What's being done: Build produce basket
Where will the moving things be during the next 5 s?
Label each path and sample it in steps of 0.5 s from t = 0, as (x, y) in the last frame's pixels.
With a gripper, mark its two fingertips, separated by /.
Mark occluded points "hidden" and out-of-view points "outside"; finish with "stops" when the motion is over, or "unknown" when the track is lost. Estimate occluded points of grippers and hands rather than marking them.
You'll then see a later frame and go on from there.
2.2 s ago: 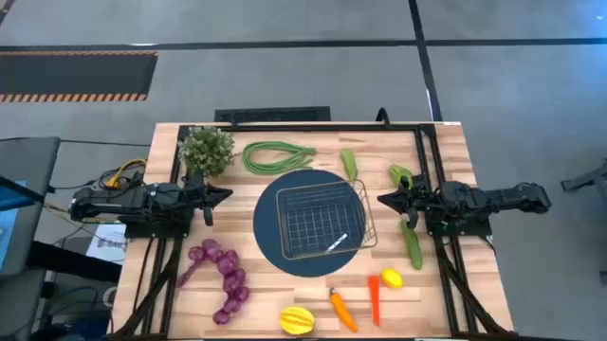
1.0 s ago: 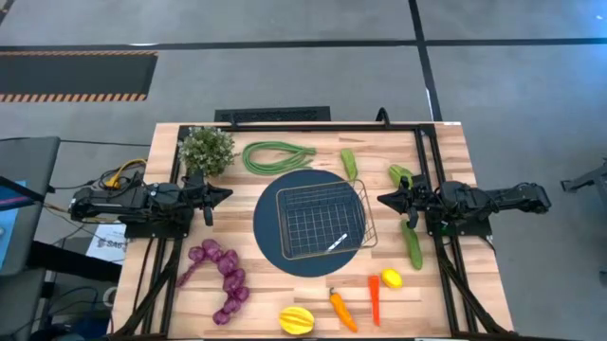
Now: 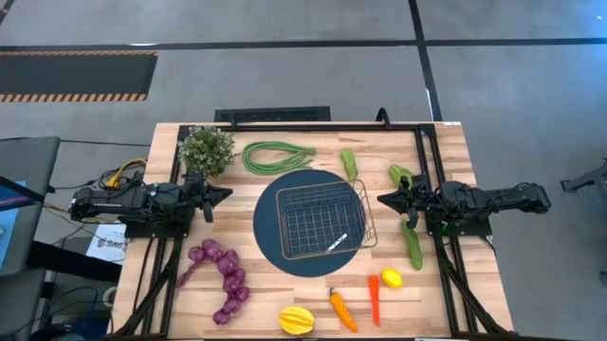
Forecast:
robot's right gripper: (378, 199)/(378, 198) (379, 195)/(379, 194) (390, 181)/(389, 180) (405, 168)/(408, 166) (403, 167)/(415, 163) (390, 163)/(401, 159) (395, 176)/(406, 171) (396, 174)/(408, 167) (402, 181)/(413, 174) (395, 176)/(406, 170) (395, 181)/(406, 174)

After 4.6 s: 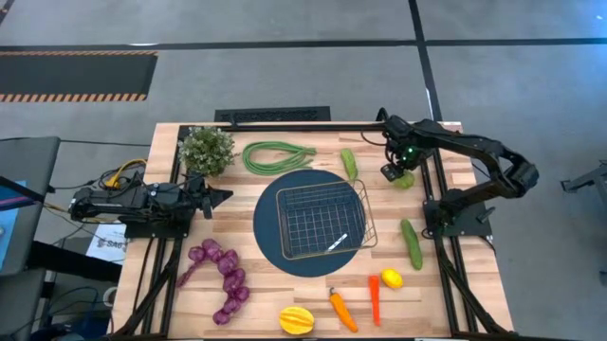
robot's right gripper: (395, 177)/(406, 170) (396, 180)/(406, 174) (401, 174)/(401, 174) (398, 170)/(399, 169) (395, 177)/(405, 169) (397, 186)/(409, 178) (396, 181)/(406, 175) (398, 179)/(404, 175) (385, 160)/(392, 156) (349, 189)/(354, 183) (335, 227)/(340, 219)

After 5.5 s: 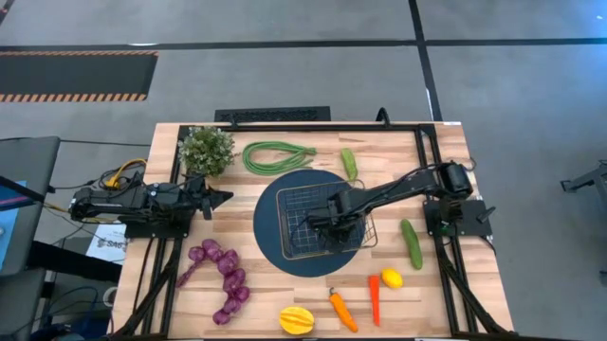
robot's right gripper: (341, 235)/(344, 227) (340, 238)/(346, 225) (343, 221)/(350, 209) (372, 214)/(384, 206) (391, 188)/(404, 182) (383, 158)/(396, 153) (400, 202)/(413, 198) (400, 239)/(414, 238) (405, 242)/(419, 241) (405, 245)/(417, 244) (404, 246)/(409, 245)

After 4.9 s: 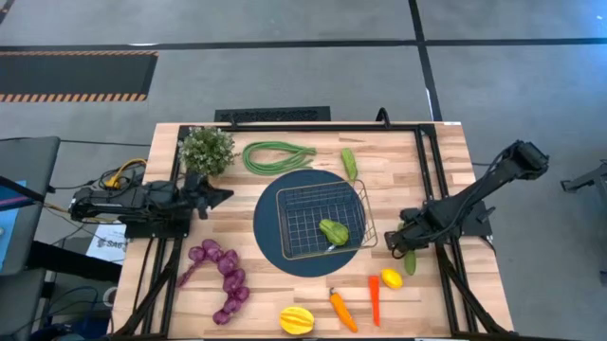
green cucumber: (408, 248) (386, 226) (365, 203) (358, 195) (360, 196) (362, 196) (359, 188) (355, 185) (347, 182) (345, 182) (339, 187)
robot's left gripper: (234, 193)/(234, 193) (233, 188)/(233, 188) (273, 195)/(272, 197) (333, 208)/(327, 221) (345, 186)/(339, 203) (343, 185)/(337, 202) (351, 163)/(346, 178) (355, 170)/(348, 183) (356, 165)/(352, 176) (353, 171)/(351, 177) (350, 173)/(348, 179)
robot's right gripper: (404, 248)/(409, 248) (396, 217)/(400, 216) (367, 197)/(370, 195) (355, 197)/(357, 193) (352, 204)/(354, 199) (362, 196)/(365, 191) (356, 190)/(359, 186) (355, 183)/(357, 179) (343, 181)/(346, 176) (343, 183)/(346, 179) (346, 180)/(356, 163)

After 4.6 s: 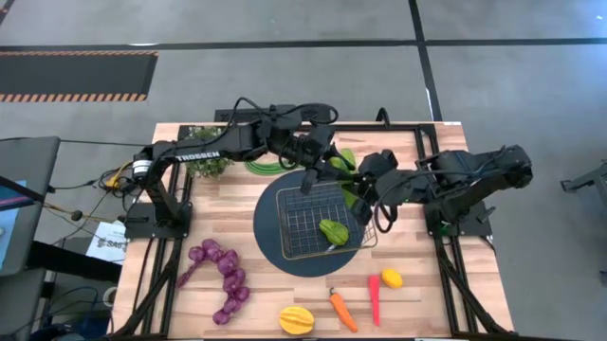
green chayote: (334, 232) (334, 232) (334, 232) (334, 232) (334, 232) (335, 232) (341, 232) stops
green cucumber: (345, 183) (338, 188) (318, 203) (303, 219) (306, 228) (308, 232) (310, 231) (312, 230) stops
robot's left gripper: (353, 171)/(351, 177) (346, 178)/(345, 183) (314, 201)/(314, 207) (324, 218)/(323, 224) (326, 228)/(325, 234) (320, 225)/(319, 230) (319, 224)/(318, 230) (321, 218)/(320, 233) (301, 165)/(303, 181) (265, 140)/(267, 155) (267, 129)/(268, 143)
robot's right gripper: (344, 184)/(347, 178) (357, 173)/(366, 156) (379, 159)/(387, 148) (382, 151)/(383, 150) (383, 150)/(383, 150) (382, 150)/(383, 150) (382, 150)/(383, 150) (382, 150)/(383, 150) (382, 152)/(383, 151) (385, 147)/(387, 144) (388, 144)/(391, 141)

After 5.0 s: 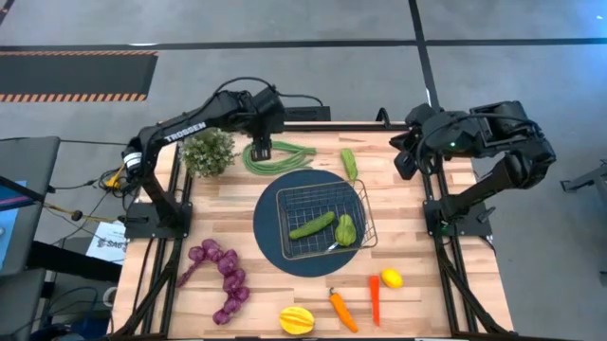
bundle of long green beans: (277, 157) (277, 157) (277, 157) (277, 157) (277, 157) (278, 158) (279, 159) (275, 142) (266, 127) stops
robot's left gripper: (267, 129)/(268, 143) (268, 129)/(268, 142) (265, 138)/(265, 149) (266, 138)/(266, 148) (264, 140)/(264, 150) (264, 145)/(265, 154) (266, 149)/(266, 149) (262, 124)/(262, 124) (239, 95)/(239, 95) stops
robot's right gripper: (388, 144)/(391, 141) (386, 145)/(389, 143) (374, 148)/(377, 146) (369, 155)/(371, 153) (368, 156)/(371, 154) (368, 156)/(370, 154) (368, 158)/(370, 155) (368, 159)/(371, 156) (369, 158)/(371, 155) (338, 146)/(338, 145) (303, 165)/(307, 157)

